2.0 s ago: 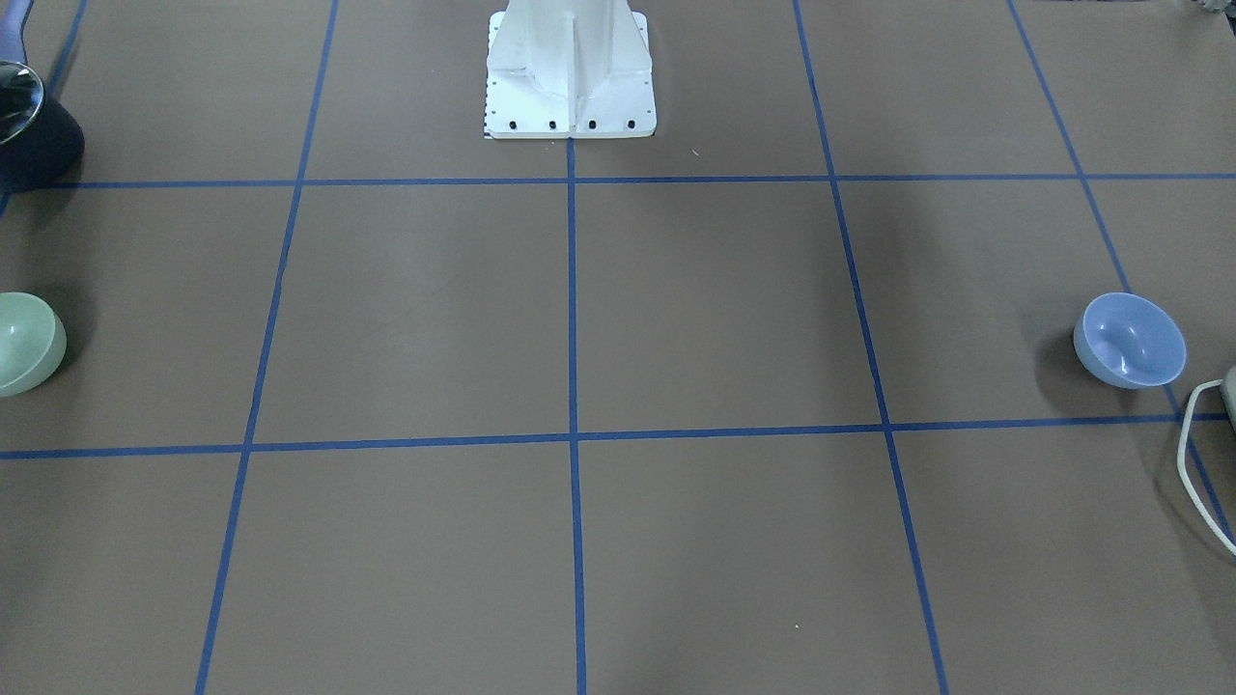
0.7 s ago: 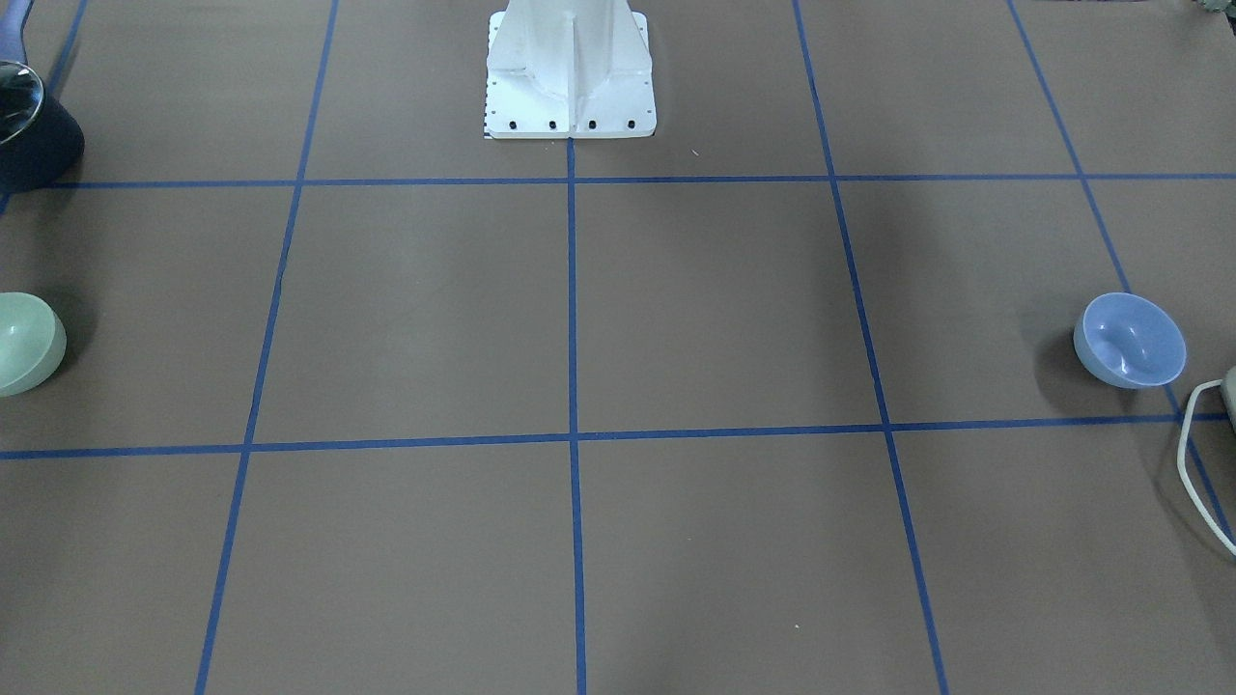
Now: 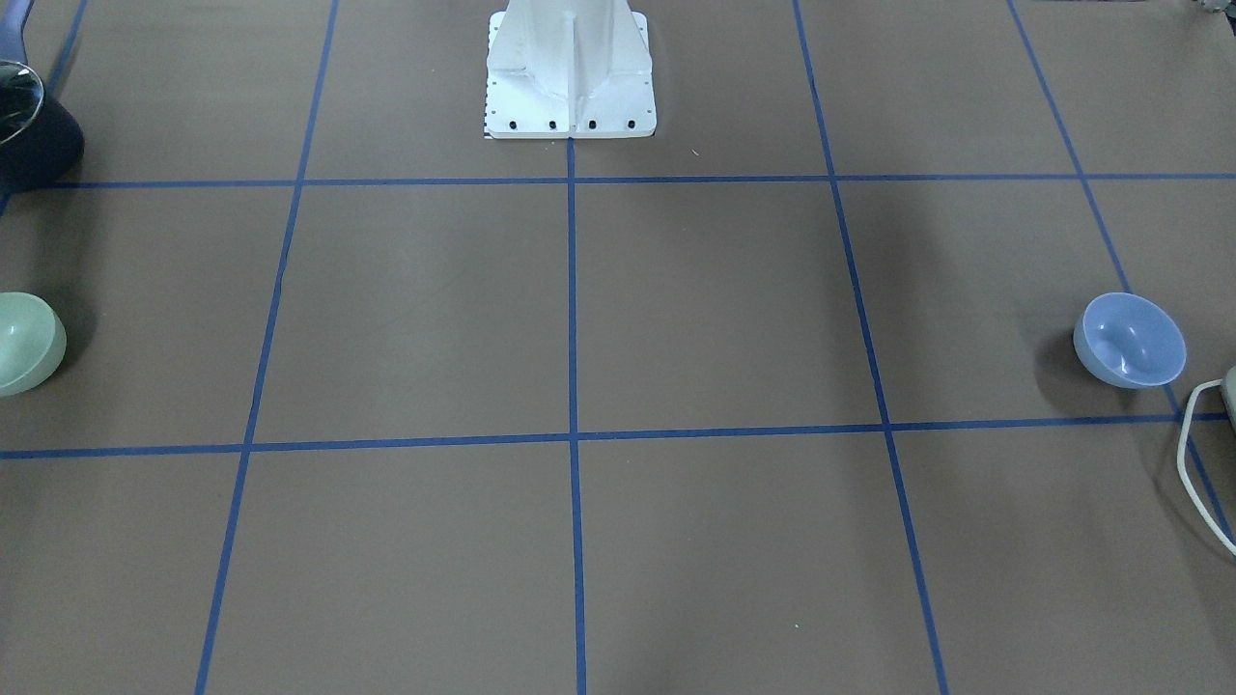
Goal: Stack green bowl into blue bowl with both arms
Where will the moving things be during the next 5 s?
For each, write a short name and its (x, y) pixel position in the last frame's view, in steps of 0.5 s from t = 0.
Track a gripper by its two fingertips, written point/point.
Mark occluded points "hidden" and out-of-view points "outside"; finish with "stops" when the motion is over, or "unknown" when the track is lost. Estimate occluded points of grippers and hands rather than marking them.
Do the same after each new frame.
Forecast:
blue bowl: (1130, 340) (1130, 340) (1130, 340) (1130, 340) (1130, 340) (1130, 340) (1130, 340) (1130, 340) (1126, 340) (1100, 339) (1073, 338)
robot's left gripper: outside outside/(1215, 331) outside/(1192, 345) outside/(1186, 355) outside/(1165, 357) (1223, 368)/(1152, 356) (1207, 363)/(1138, 351) (1193, 362)/(1124, 348) (1187, 363)/(1125, 351) (1154, 363)/(1144, 361) (1128, 362)/(1124, 361)

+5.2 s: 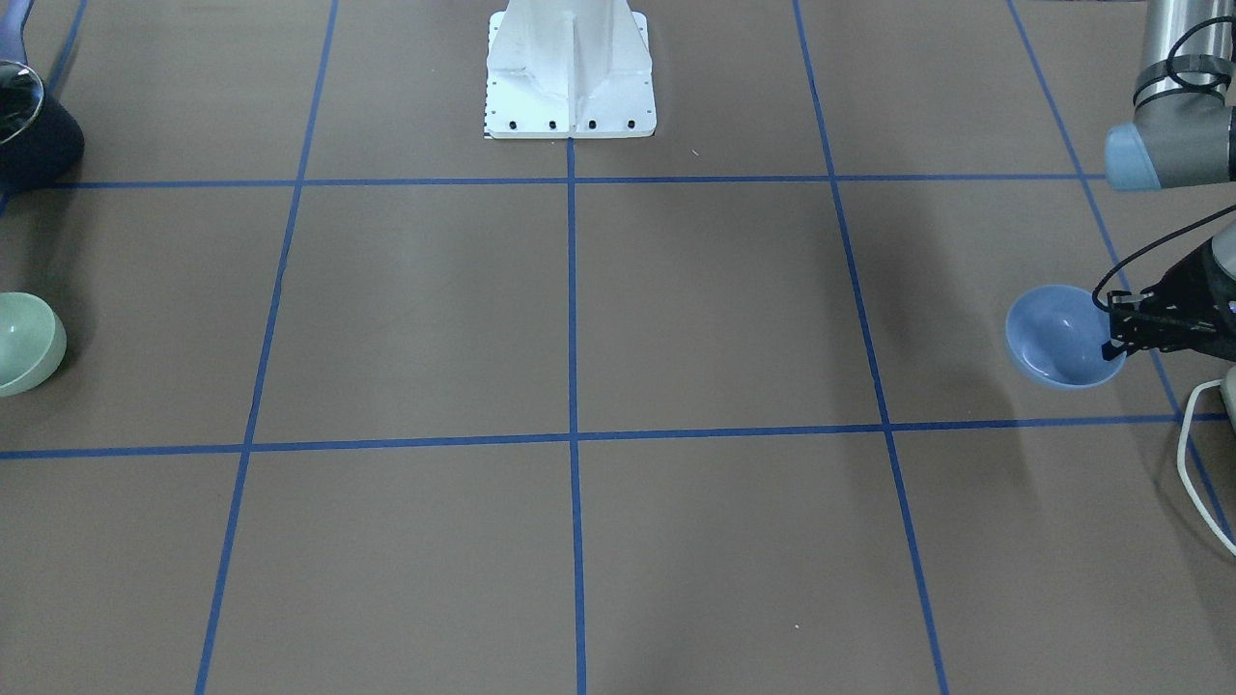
blue bowl: (1064, 338) (987, 330) (925, 325) (895, 326) (865, 327) (838, 328) (815, 328) (734, 329) (652, 330) (603, 328) (581, 326)
green bowl: (13, 344) (13, 344) (13, 344) (13, 344) (13, 344) (14, 348) (19, 366) (35, 379) (52, 392) (63, 401) (76, 405)
robot's left gripper: (1110, 357)/(1107, 356) (1060, 337)/(1055, 337) (966, 339)/(962, 339) (910, 338)/(906, 338) (896, 340)/(892, 340) (894, 342)/(889, 342) (859, 339)/(855, 338) (768, 339)/(764, 339) (690, 340)/(687, 340) (651, 333)/(647, 332) (628, 333)/(625, 333)
robot's right gripper: outside outside outside outside outside outside outside outside outside (6, 410)/(2, 410) (12, 413)/(7, 413)

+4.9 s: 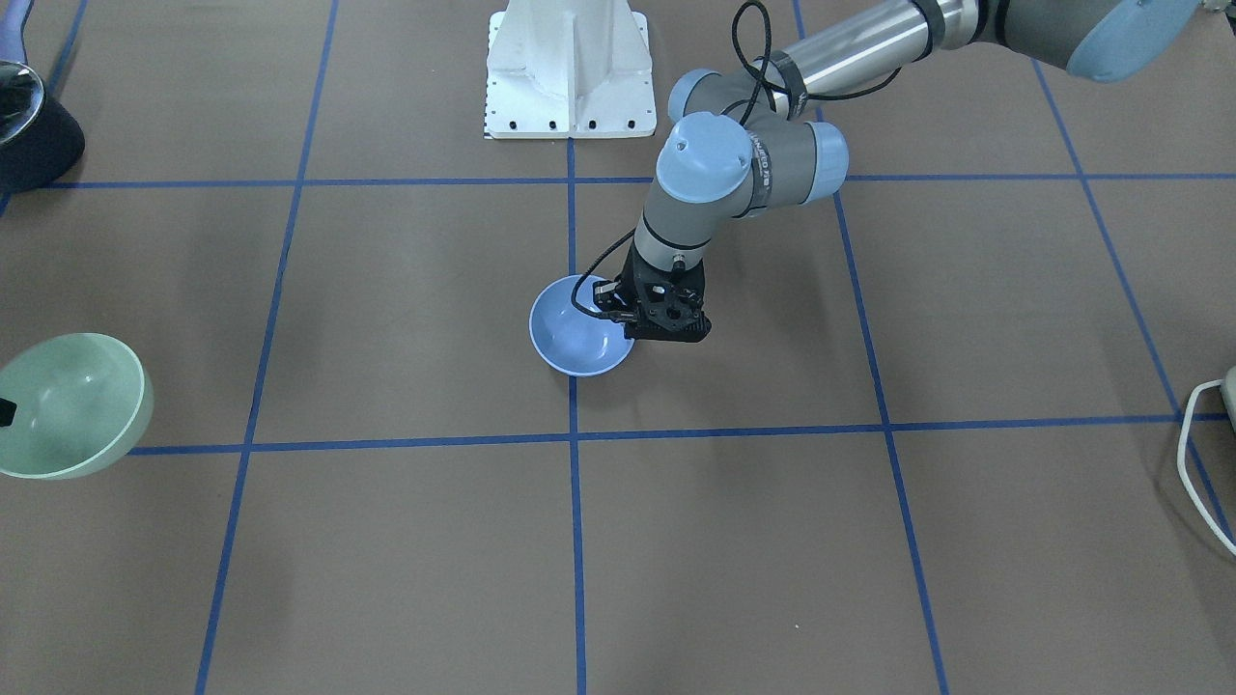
green bowl: (70, 405) (104, 402) (139, 399) (259, 370) (426, 321) (510, 291) (541, 300) (565, 306) (574, 304) stops
robot's left gripper: (632, 333)/(628, 333) (621, 332)/(618, 332) (640, 333)/(602, 327) (791, 357)/(724, 342) (982, 364)/(913, 340) (1065, 335)/(995, 309) (1202, 320)/(1128, 293) outside outside stops
robot's right gripper: (11, 413)/(7, 413) (12, 413)/(7, 414) (34, 415)/(30, 416) (212, 374)/(208, 374) (381, 322)/(377, 322) (464, 298)/(461, 299) (493, 301)/(489, 301) (515, 317)/(512, 317) (524, 313)/(521, 313) stops

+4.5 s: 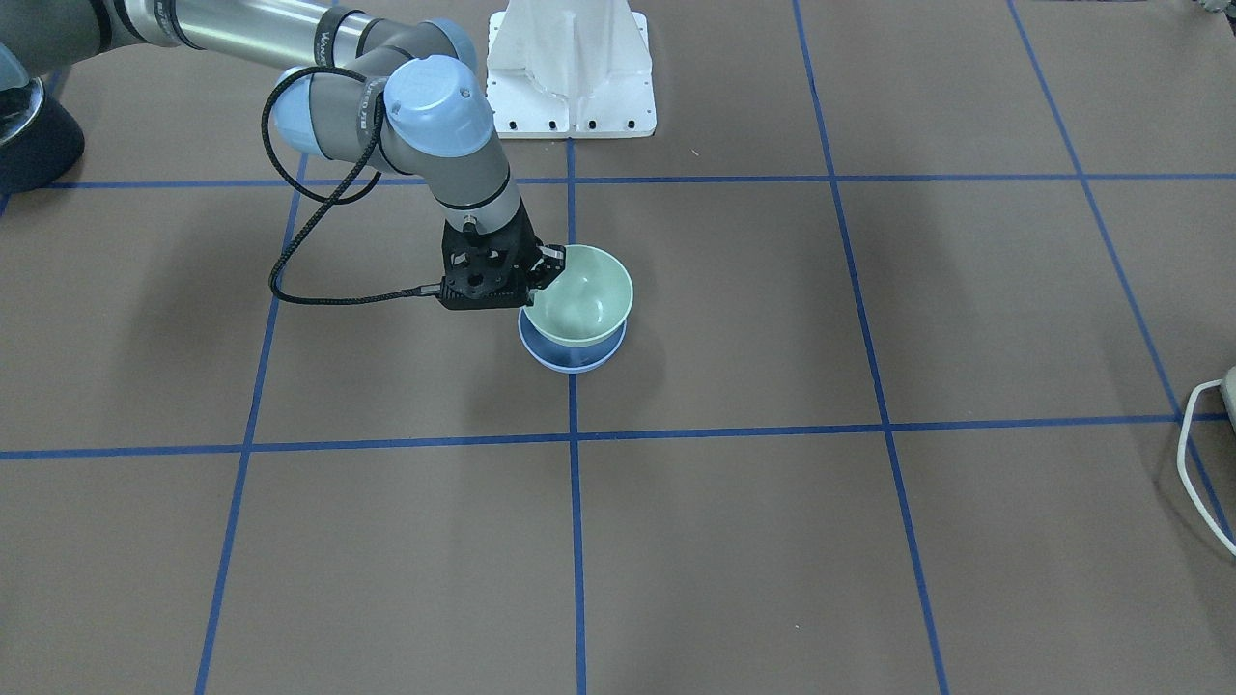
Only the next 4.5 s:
robot's right gripper: (530, 306)/(527, 306) (532, 315)/(528, 315) (527, 322)/(523, 322) (524, 326)/(520, 326) (528, 321)/(524, 321) (528, 322)/(522, 322) (539, 335)/(479, 339) (408, 401)/(328, 408) (163, 437)/(72, 448) outside

